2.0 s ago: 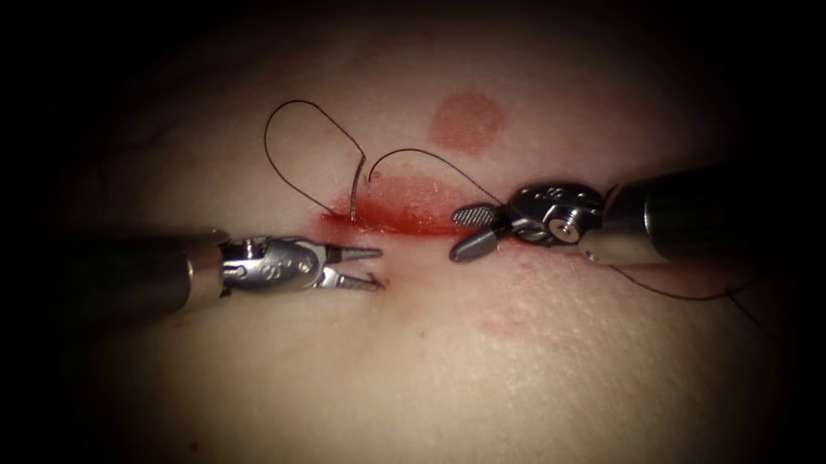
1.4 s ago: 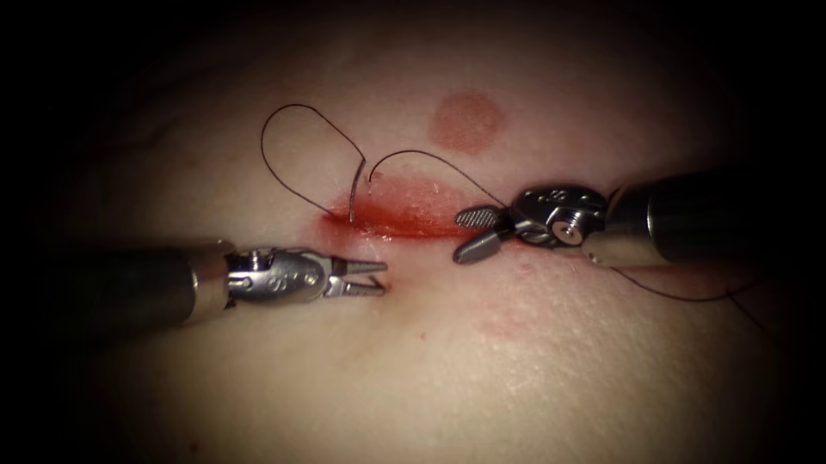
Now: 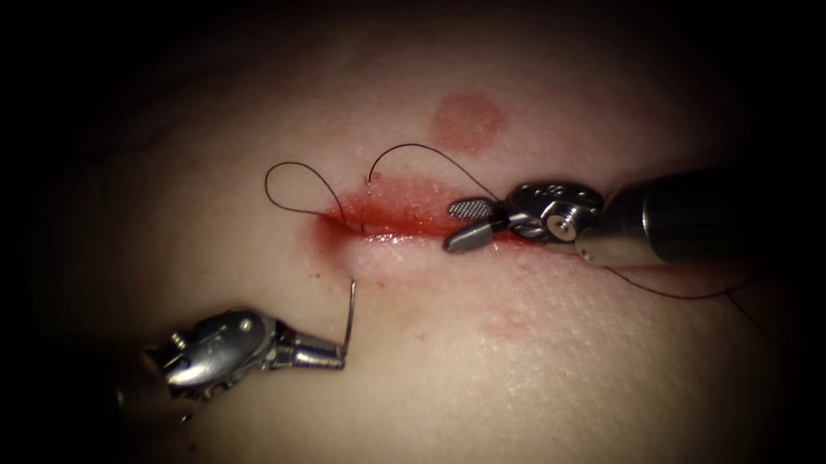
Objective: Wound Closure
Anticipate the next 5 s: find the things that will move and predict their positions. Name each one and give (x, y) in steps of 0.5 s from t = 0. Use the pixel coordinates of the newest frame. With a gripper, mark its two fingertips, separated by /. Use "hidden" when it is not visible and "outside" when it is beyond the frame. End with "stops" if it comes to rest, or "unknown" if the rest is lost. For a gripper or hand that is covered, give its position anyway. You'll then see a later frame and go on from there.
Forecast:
curved metal suture needle: (351, 320) (353, 307) (355, 259) (357, 160) (355, 69) (338, 25) (302, 54) (268, 78) (273, 80) (276, 80) (280, 80)
black suture thread: (445, 213) (449, 212) (451, 208) (448, 200) (444, 192) (437, 185) (430, 186) (420, 187) stops
left gripper: (345, 351)/(343, 365) (344, 346)/(342, 362) (346, 306)/(344, 323) (352, 214)/(351, 231) (353, 123)/(354, 140) (327, 63)/(330, 79) (285, 104)/(288, 122) (248, 125)/(251, 141) (254, 128)/(256, 145) (256, 130)/(259, 147) (259, 131)/(262, 148)
right gripper: (449, 208)/(445, 246) (443, 208)/(439, 246) (440, 205)/(435, 244) (440, 199)/(436, 237) (440, 194)/(436, 232) (431, 200)/(428, 238) (396, 227)/(393, 272) (362, 236)/(360, 286) (344, 240)/(340, 281) (341, 256)/(339, 276) (364, 231)/(357, 284)

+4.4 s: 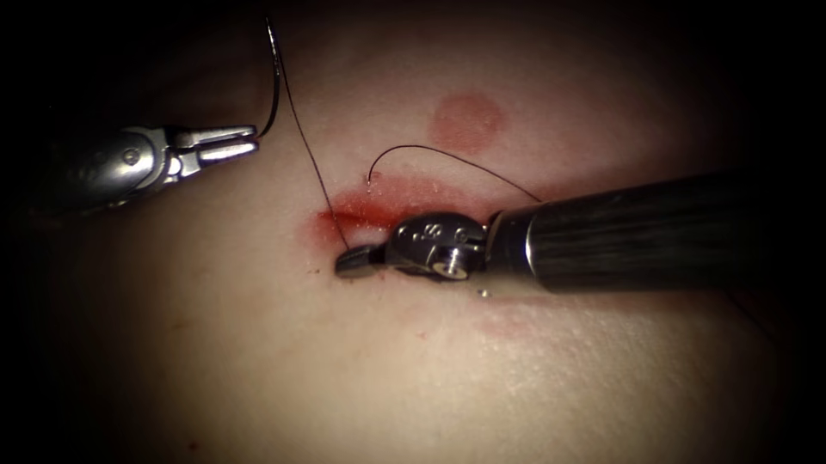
black suture thread: (421, 189) (422, 187) (422, 187) (421, 187) (418, 187) (413, 180) (413, 180) (430, 178) (444, 176) (412, 179) (410, 179)
right gripper: (338, 262)/(337, 272) (354, 236)/(347, 290) (375, 225)/(365, 273) (354, 242)/(346, 281) (346, 271)/(343, 290) (330, 290)/(327, 308) (333, 278)/(325, 327) (395, 259)/(386, 320) (485, 233)/(481, 294) (509, 221)/(510, 289) (439, 277)/(444, 337)

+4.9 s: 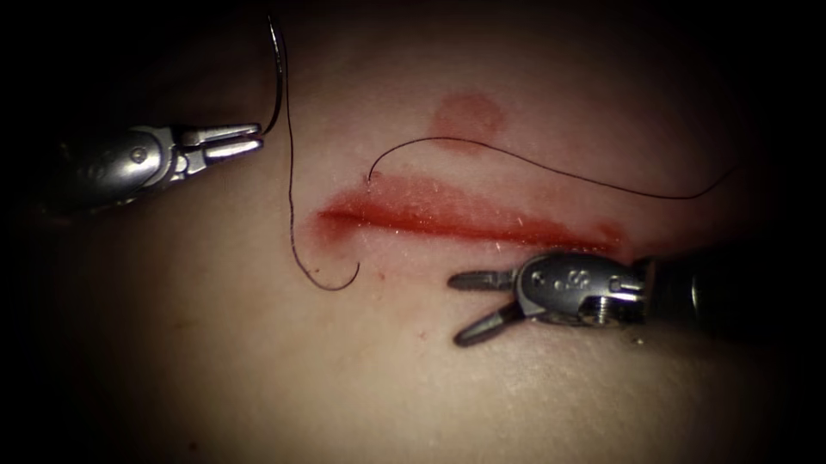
black suture thread: (410, 179) (410, 180) (410, 180) (394, 180) (373, 177) (344, 192) (315, 207) (304, 212) stops
right gripper: (449, 281)/(454, 342) (398, 260)/(405, 317) (346, 238)/(355, 293) (334, 259)/(338, 281) (328, 321)/(330, 330) (317, 340)/(323, 374) (306, 360)/(315, 418) (346, 320)/(353, 388) (399, 238)/(401, 304) (363, 226)/(366, 284) (339, 244)/(348, 300)

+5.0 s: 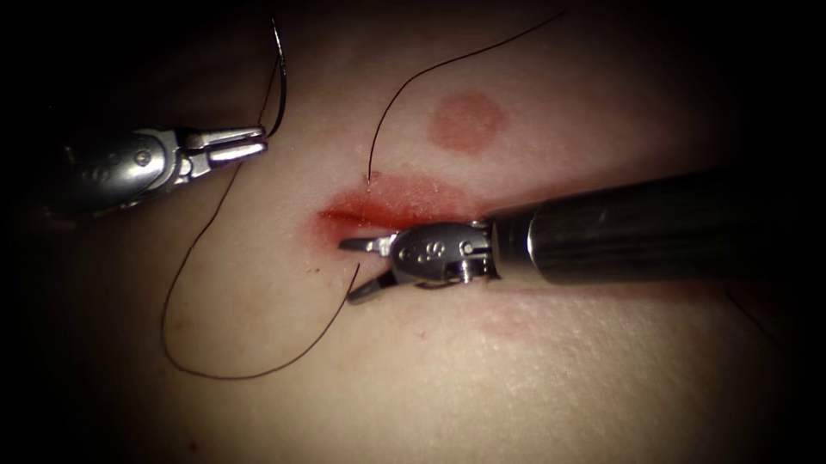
curved metal suture needle: (283, 80) (283, 80) (283, 80) (283, 80) (283, 80) (283, 80) (283, 82) (312, 120) (401, 207) (372, 148) (307, 116)
black suture thread: (305, 209) (305, 209) (298, 212) (286, 218) (267, 240) (266, 243) (271, 245) (291, 266) (338, 283) (334, 273) (313, 279)
left gripper: (263, 130)/(266, 147) (263, 130)/(266, 147) (263, 131)/(266, 148) (263, 131)/(266, 149) (263, 132)/(266, 150) (264, 133)/(267, 150) (263, 135)/(266, 152) (279, 179)/(282, 198) (333, 280)/(334, 306) (280, 202)/(278, 234) (244, 165)/(244, 189)
right gripper: (339, 244)/(348, 300) (335, 255)/(348, 303) (331, 288)/(342, 321) (327, 336)/(332, 349) (304, 380)/(308, 391) (304, 377)/(309, 387) (310, 340)/(325, 398) (397, 295)/(405, 357) (400, 209)/(396, 266) (334, 192)/(328, 242) (357, 210)/(351, 262)

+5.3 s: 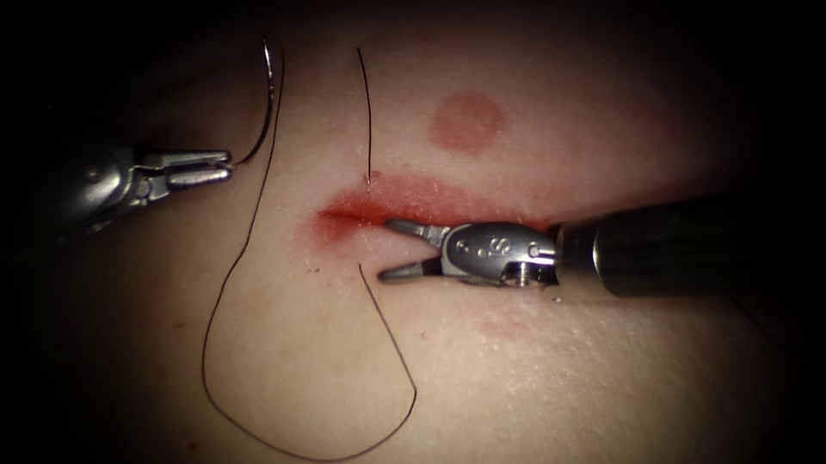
curved metal suture needle: (267, 106) (282, 299) (281, 300) (281, 300) (281, 300) (281, 300) (282, 299) (284, 296) (248, 254) (176, 195) (146, 182)
black suture thread: (299, 286) (308, 291) (308, 291) (308, 291) (308, 291) (308, 291) (308, 291) (308, 290) (303, 283) (289, 270) (277, 264)
left gripper: (230, 156)/(231, 174) (234, 140)/(244, 194) (209, 173)/(225, 241) (232, 182)/(247, 240) (256, 192)/(270, 238) (279, 201)/(293, 237) (297, 236)/(307, 274) (316, 268)/(322, 301) (288, 235)/(292, 252) (218, 173)/(219, 185) (187, 182)/(187, 202)
right gripper: (386, 224)/(379, 277) (395, 230)/(389, 285) (396, 236)/(391, 290) (393, 242)/(388, 297) (389, 248)/(384, 304) (386, 254)/(381, 311) (386, 260)/(381, 316) (385, 265)/(381, 322) (383, 269)/(379, 326) stops

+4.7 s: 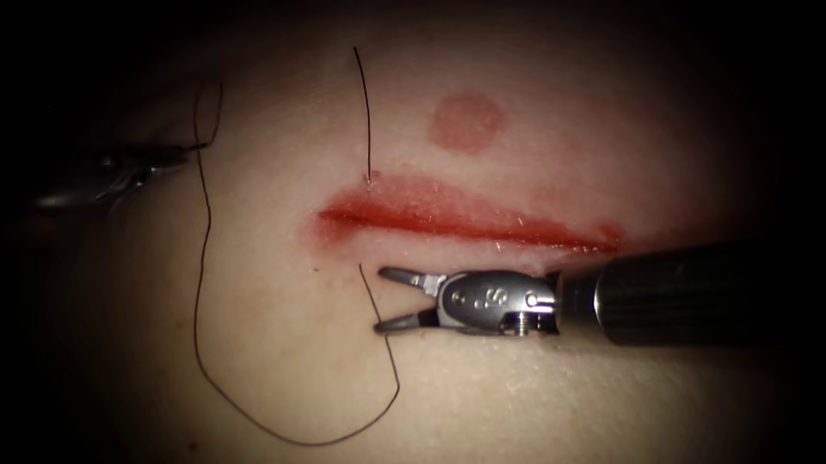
curved metal suture needle: (145, 173) (147, 188) (149, 203) (151, 218) (151, 218) (142, 234) (133, 251) (132, 247) (140, 237) (148, 234) (190, 229)
black suture thread: (281, 264) (274, 264) (266, 264) (258, 264) (258, 264) (277, 255) (296, 245) (306, 224) (307, 207) (318, 206) (337, 223)
left gripper: (187, 150)/(188, 160) (186, 204)/(187, 229) (185, 258)/(185, 299) (185, 312)/(183, 369) (190, 314)/(182, 367) (209, 281)/(204, 317) (227, 247)/(226, 267) (239, 165)/(240, 179) (288, 101)/(290, 115) (333, 96)/(336, 110) (347, 147)/(348, 159)
right gripper: (379, 272)/(376, 329) (379, 274)/(376, 331) (379, 275)/(376, 333) (379, 277)/(376, 335) (376, 277)/(372, 335) (377, 257)/(371, 314) (379, 236)/(371, 292) (355, 249)/(351, 277) (311, 279)/(310, 289) (292, 292)/(292, 302) (297, 277)/(296, 287)

